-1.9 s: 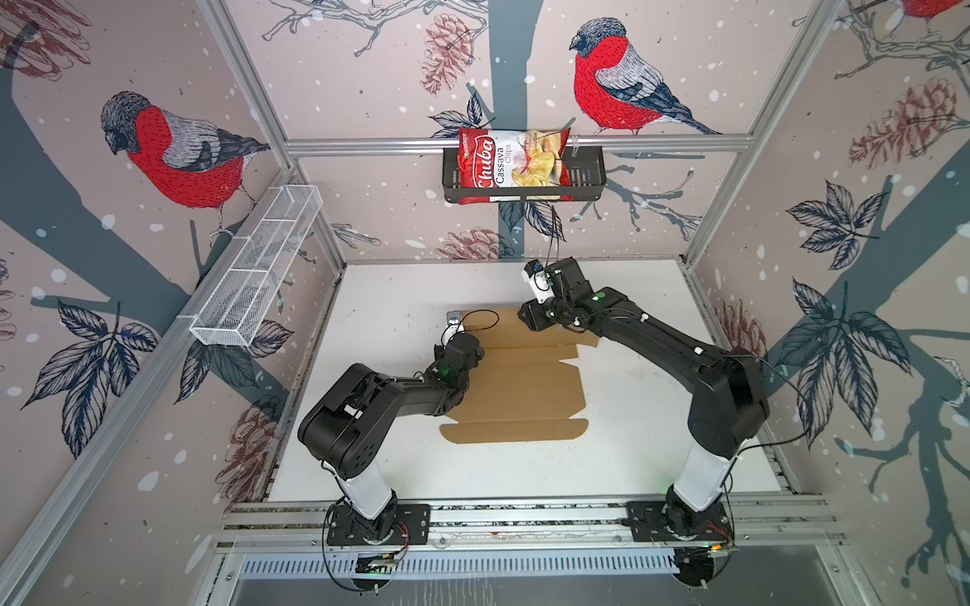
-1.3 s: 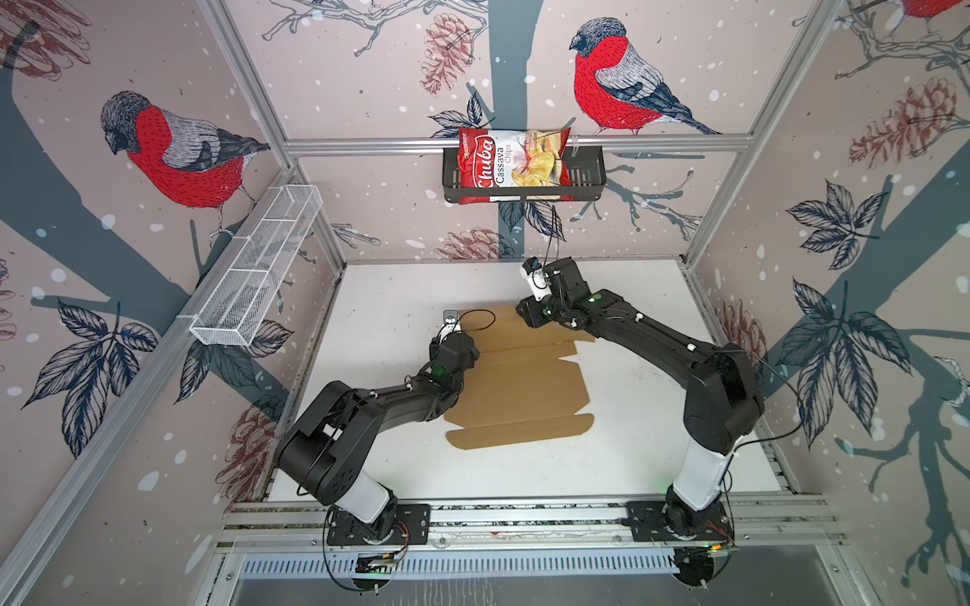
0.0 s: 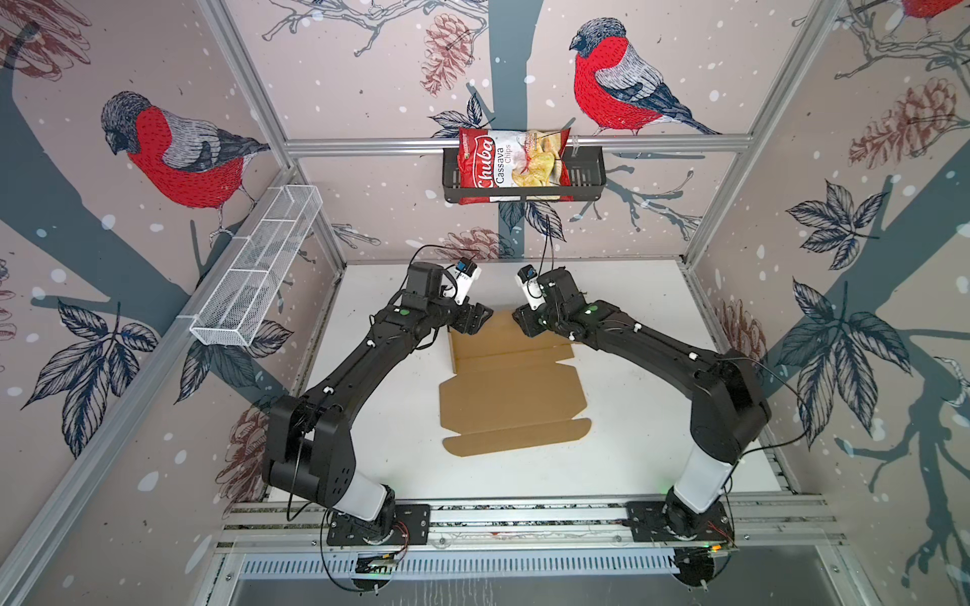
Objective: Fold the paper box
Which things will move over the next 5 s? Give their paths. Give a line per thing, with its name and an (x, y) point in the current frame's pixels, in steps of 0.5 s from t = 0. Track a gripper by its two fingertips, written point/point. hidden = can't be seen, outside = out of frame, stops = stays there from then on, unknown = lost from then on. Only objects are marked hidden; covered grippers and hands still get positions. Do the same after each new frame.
brown cardboard box: (514, 382) (507, 389) (516, 413) (521, 420) (521, 418) (526, 401) (503, 382) (508, 379) (512, 377) (517, 374) (512, 382)
robot's left gripper: (469, 299)/(491, 312) (481, 311)/(497, 333) (469, 314)/(483, 338) (464, 305)/(485, 322) (462, 304)/(484, 320) (441, 291)/(461, 299) (419, 295)/(447, 298) (459, 326)/(483, 334) (450, 317)/(471, 322) (460, 319)/(467, 321) (454, 308)/(467, 313)
robot's right gripper: (513, 319)/(528, 311) (513, 321)/(527, 313) (519, 338)/(534, 331) (533, 365)/(552, 355) (532, 385)/(546, 371) (538, 364)/(539, 363) (545, 319)/(545, 317) (541, 310)/(541, 309) (536, 312)/(536, 310) (532, 314)/(533, 309) (529, 315)/(529, 312)

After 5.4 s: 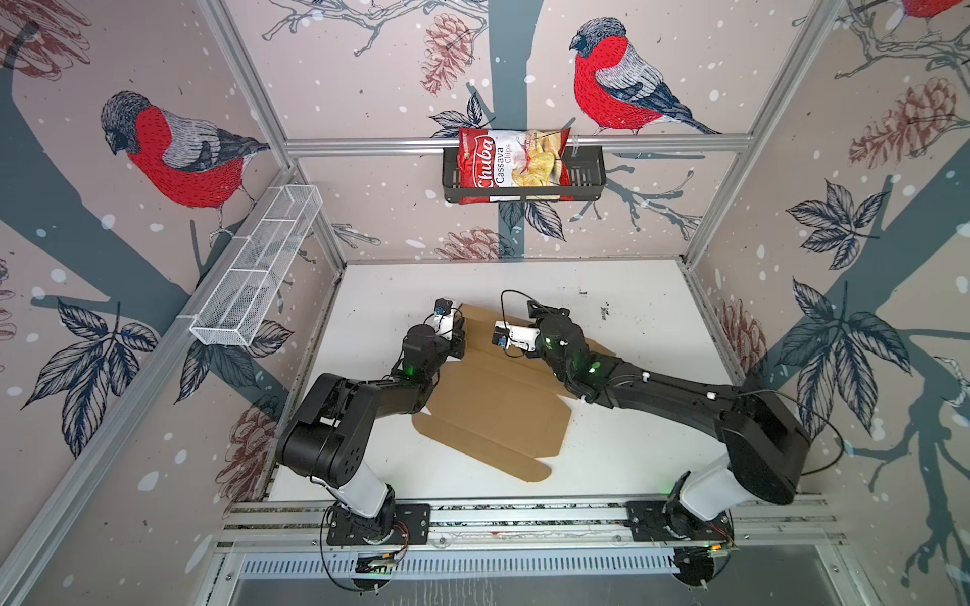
robot's left gripper: (461, 318)/(463, 319) (448, 327)/(450, 328) (430, 327)/(432, 327) (432, 338)/(434, 338) (432, 342)/(435, 342) (438, 344)/(441, 344) (439, 342)/(442, 342) (442, 342)/(444, 342) stops
robot's right gripper: (525, 323)/(532, 301) (554, 310)/(589, 286) (597, 291)/(620, 298) (542, 302)/(561, 310) (546, 315)/(567, 322) (539, 331)/(556, 338) (544, 332)/(561, 340) (591, 333)/(609, 345) (577, 384)/(589, 391) (565, 363)/(576, 371) (562, 355)/(572, 364)

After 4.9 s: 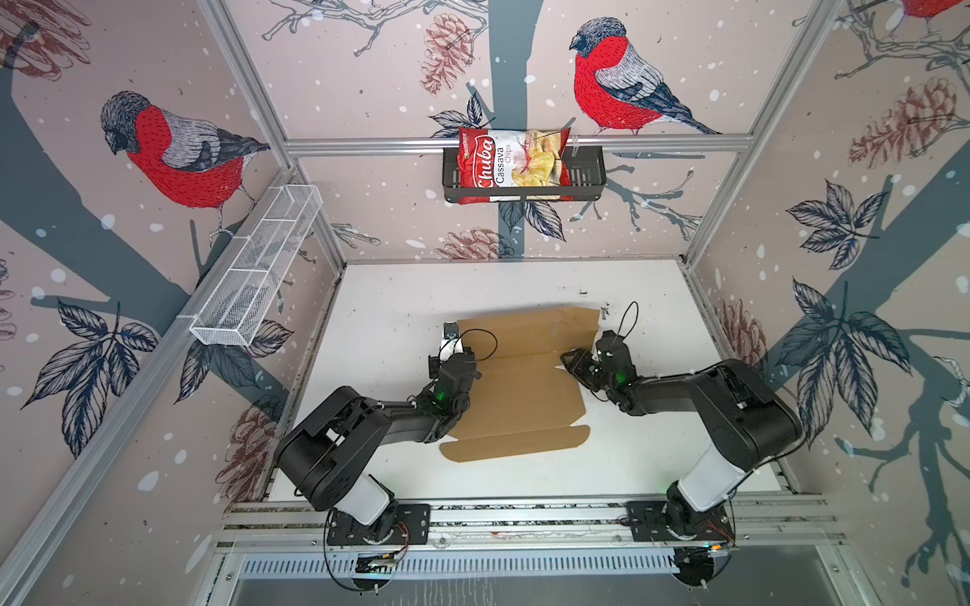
robot's right gripper: (562, 357)/(572, 365) (567, 348)/(576, 357) (555, 344)/(564, 350) (554, 352)/(559, 354) (568, 341)/(585, 346) (604, 287)/(627, 290) (591, 314)/(610, 309) (586, 314)/(607, 305) (589, 325)/(605, 313) (594, 325)/(594, 324) (586, 331)/(587, 331)

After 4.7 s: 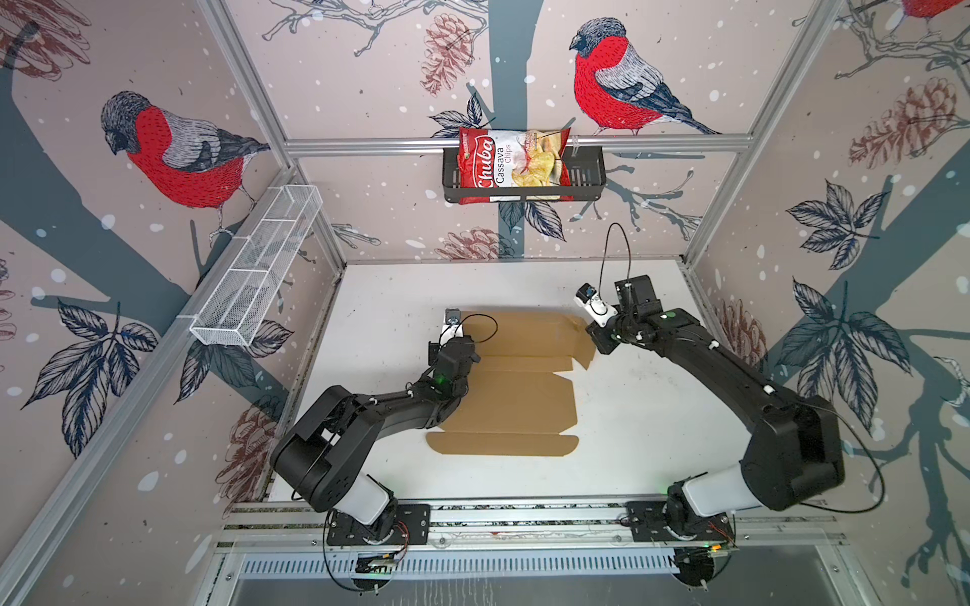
robot's right gripper: (586, 331)/(587, 330) (581, 333)/(582, 333) (577, 349)/(578, 348) (568, 339)/(569, 339) (555, 350)/(562, 346) (567, 347)/(580, 339) (604, 318)/(619, 315) (618, 318)/(637, 321) (589, 336)/(603, 331) (580, 346)/(594, 337) (575, 355)/(589, 344)

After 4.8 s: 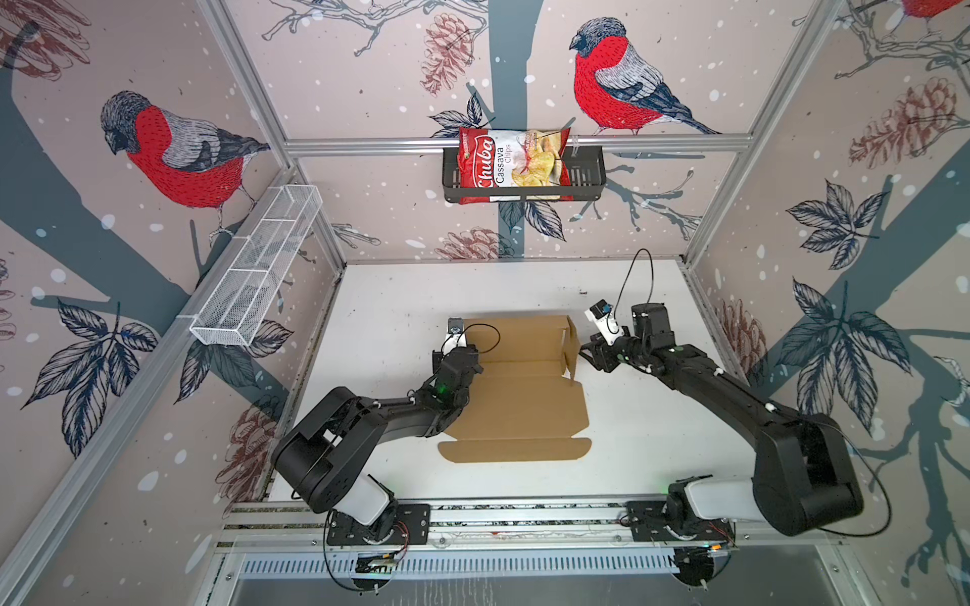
brown cardboard box: (515, 388) (517, 386) (520, 384) (523, 381) (525, 379) (528, 378) (534, 376) (535, 375) (528, 379) stops
robot's right gripper: (577, 350)/(591, 340) (564, 348)/(579, 335) (555, 342)/(572, 327) (555, 324)/(564, 317) (562, 309)/(565, 308) (559, 317)/(572, 312) (569, 317)/(571, 316) (568, 314)/(579, 311) (568, 325)/(586, 321) (564, 333)/(583, 328) (565, 338)/(581, 334)

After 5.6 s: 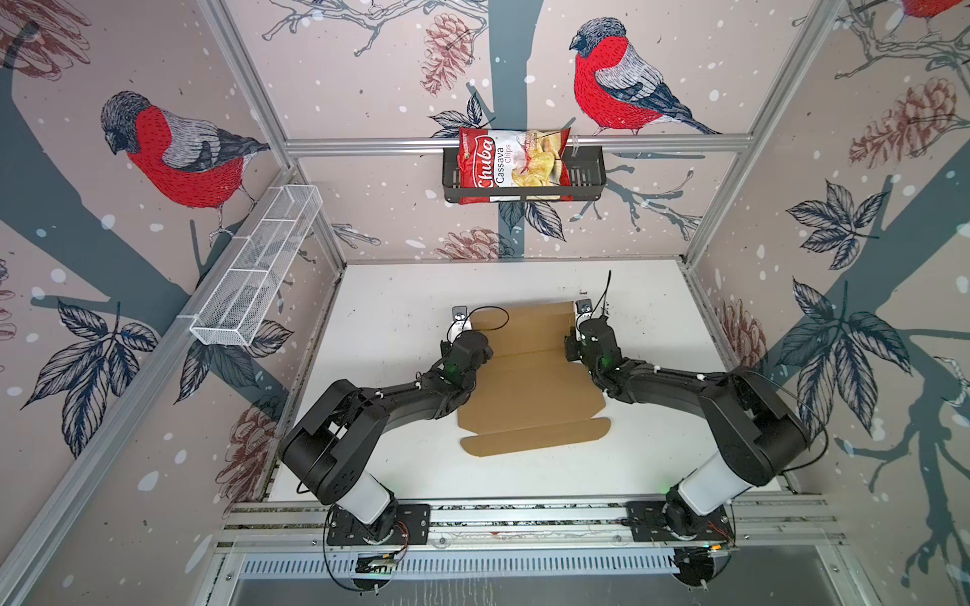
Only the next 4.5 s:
brown cardboard box: (530, 379) (537, 368) (553, 361) (560, 364) (571, 346) (569, 336) (557, 341) stops
robot's left gripper: (464, 331)/(467, 331) (462, 330)/(464, 329) (475, 337)/(477, 337) (478, 342)/(481, 341) (470, 342)/(490, 338) (402, 328)/(423, 319) (389, 330)/(409, 321) (429, 335)/(449, 329) (472, 346)/(491, 343) (477, 353)/(489, 351)
robot's right gripper: (572, 329)/(579, 327) (569, 325)/(592, 327) (532, 292)/(545, 307) (522, 289)/(529, 298) (523, 296)/(524, 297) (496, 360)/(500, 358) (509, 397)/(519, 378) (547, 357)/(569, 348) (619, 365)/(636, 380) (609, 380)/(621, 403)

